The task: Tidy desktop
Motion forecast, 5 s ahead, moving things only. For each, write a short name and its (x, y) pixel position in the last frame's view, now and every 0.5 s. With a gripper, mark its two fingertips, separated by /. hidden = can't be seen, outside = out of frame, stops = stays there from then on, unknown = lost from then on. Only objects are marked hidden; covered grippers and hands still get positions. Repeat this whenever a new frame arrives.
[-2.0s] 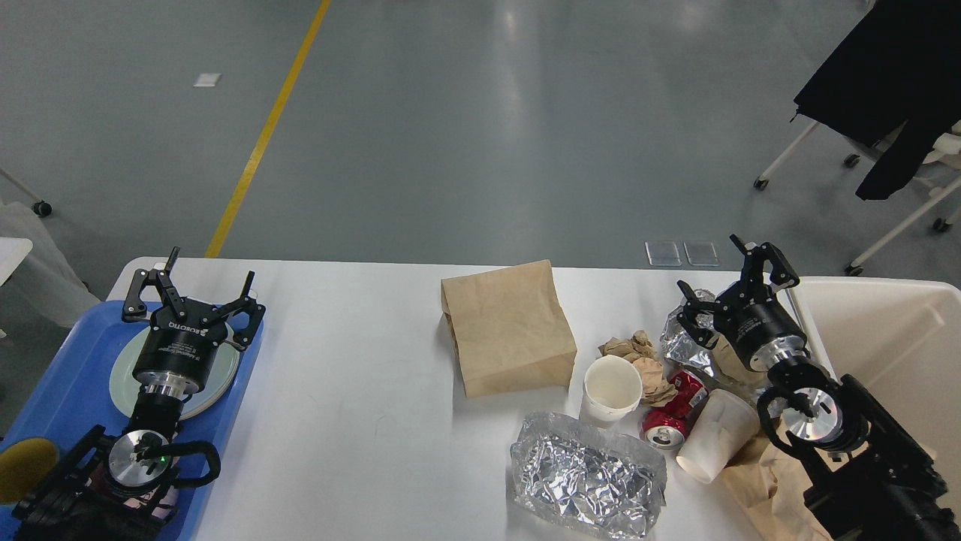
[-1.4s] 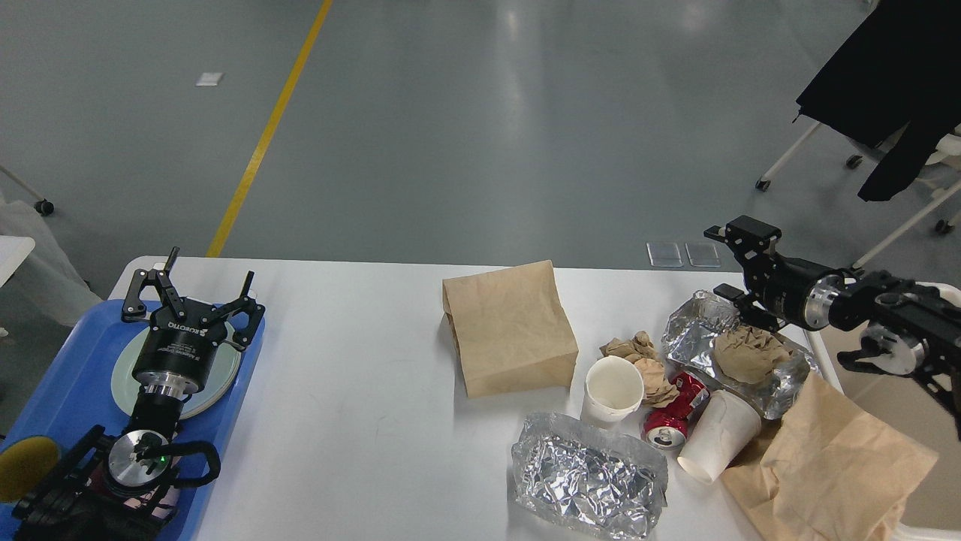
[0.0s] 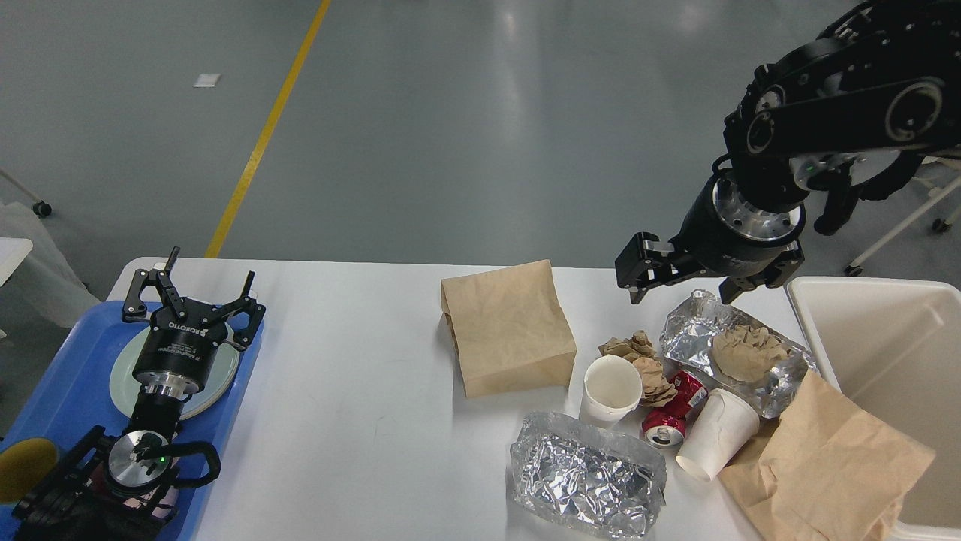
flat brown paper bag: (508, 328) (507, 328) (508, 328) (508, 328) (518, 339) (522, 342) (522, 308) (588, 269) (714, 257) (882, 278) (952, 383)
robot's right gripper: (626, 289)/(706, 291) (548, 297)/(606, 294) (527, 310)/(579, 313) (533, 324)/(578, 328) (553, 343)/(553, 343) (550, 348)/(550, 348) (546, 303)/(546, 303) (594, 259)/(594, 259) (739, 255)/(739, 255) (929, 277)/(929, 277) outside

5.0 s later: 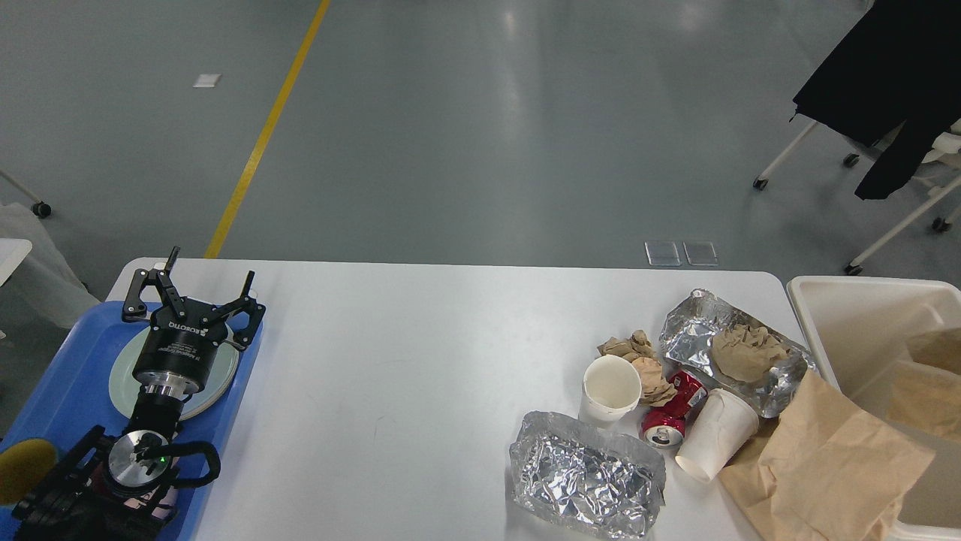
flat brown paper bag: (955, 388) (936, 410) (917, 432) (901, 475) stops
wrinkled brown paper bag: (824, 467) (822, 473) (819, 478) (817, 481) (819, 481) (822, 482) (819, 480) (818, 482) (818, 486) (816, 496) (805, 506)
robot's right gripper: outside (947, 450)/(947, 450) (911, 464)/(955, 486) (902, 449)/outside (919, 331)/outside (829, 323)/(917, 312) (773, 338)/(849, 329) (798, 399)/(866, 387) (773, 420)/(838, 452) (736, 447)/(799, 481) (741, 475)/(772, 490)

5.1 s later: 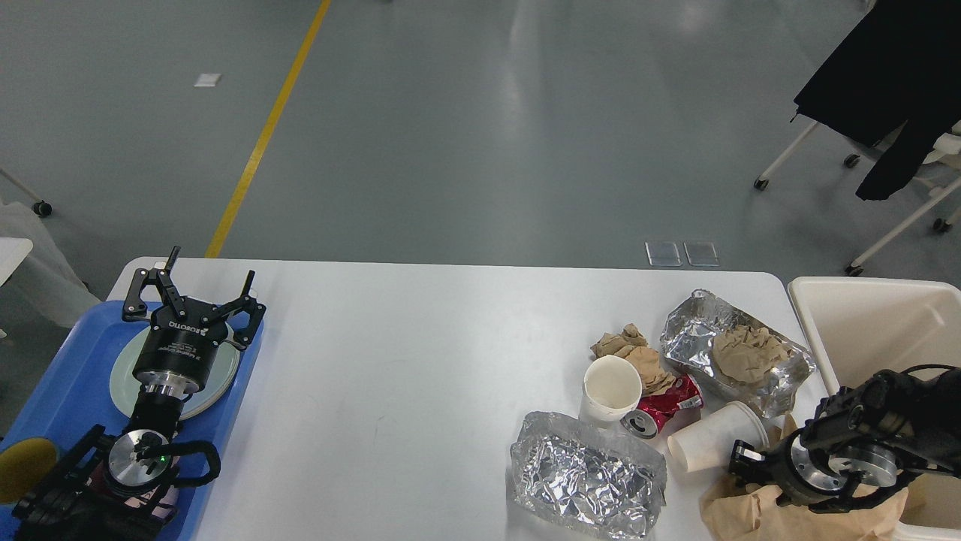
wrinkled brown paper bag: (803, 508) (801, 513) (816, 517) (861, 496) (909, 444) (937, 378) (929, 351) (917, 382) (921, 422) (929, 448) (927, 462)
robot's right gripper: (746, 483)/(767, 493) (751, 503)/(751, 503) (770, 503)/(770, 503) (842, 442)/(842, 442) (916, 376)/(916, 376) outside (932, 322)/(932, 322) (891, 374)/(891, 374) (922, 410)/(922, 410) (942, 443)/(953, 448) (922, 430)/outside

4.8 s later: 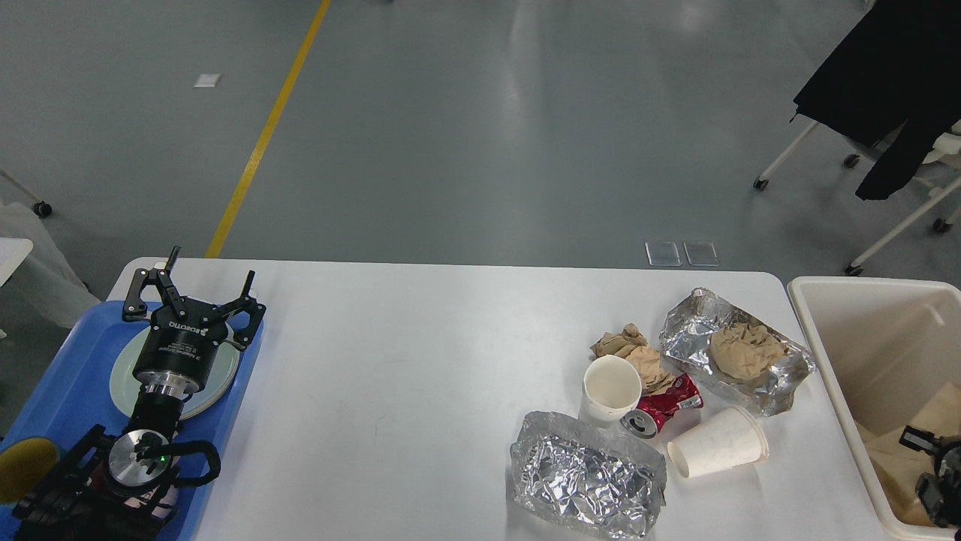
wrinkled brown paper bag: (931, 457) (920, 471) stops
robot's right gripper: (923, 433)/outside (948, 421)/outside (913, 374)/outside (815, 350)/(907, 340) (703, 347)/(792, 328) (631, 412)/(709, 392) (599, 421)/(673, 413) (586, 446)/(658, 438) (577, 446)/(645, 441) (577, 468)/(643, 467) (581, 480)/(645, 486)

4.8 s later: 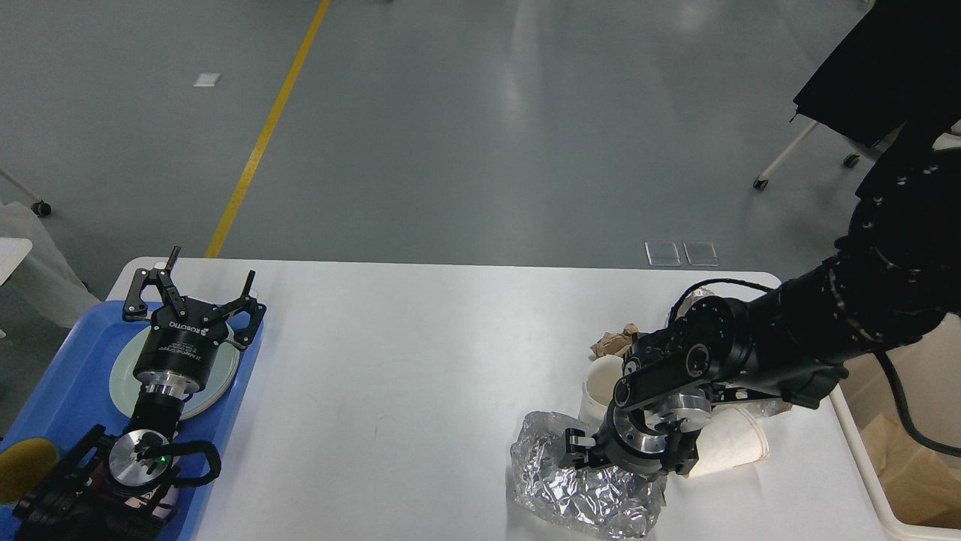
empty crumpled foil tray: (587, 475) (596, 478) (596, 479) (594, 475) (591, 470) (582, 450) (566, 396) (700, 379) (847, 370) (936, 393) (922, 438)
robot's right gripper: (578, 470)/(643, 473) (602, 473)/(662, 483) (641, 484)/(701, 490) (656, 501)/(683, 504) (662, 509)/(662, 509) (656, 512)/(656, 512) (641, 444)/(641, 444) (812, 359)/(812, 359) outside outside outside

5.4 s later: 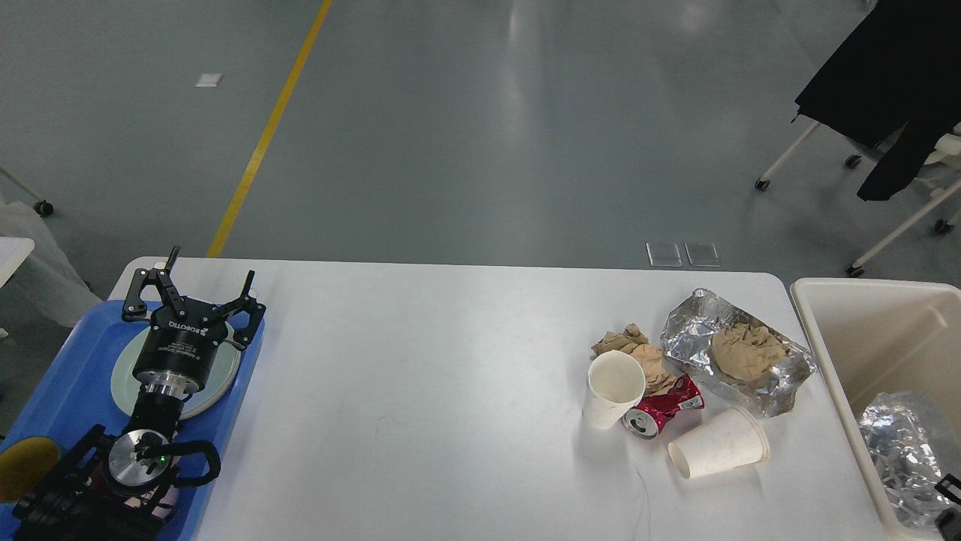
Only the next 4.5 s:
wrinkled brown paper bag: (911, 478) (904, 460) stops
empty crumpled foil tray: (914, 460) (883, 463) stops
robot's right gripper: outside outside (929, 379)/outside (740, 315)/(827, 307) (679, 313)/(763, 297) (580, 355)/(647, 333) (549, 392)/(606, 375) (563, 399)/(599, 389) (587, 409)/(587, 409) (589, 410)/(589, 410)

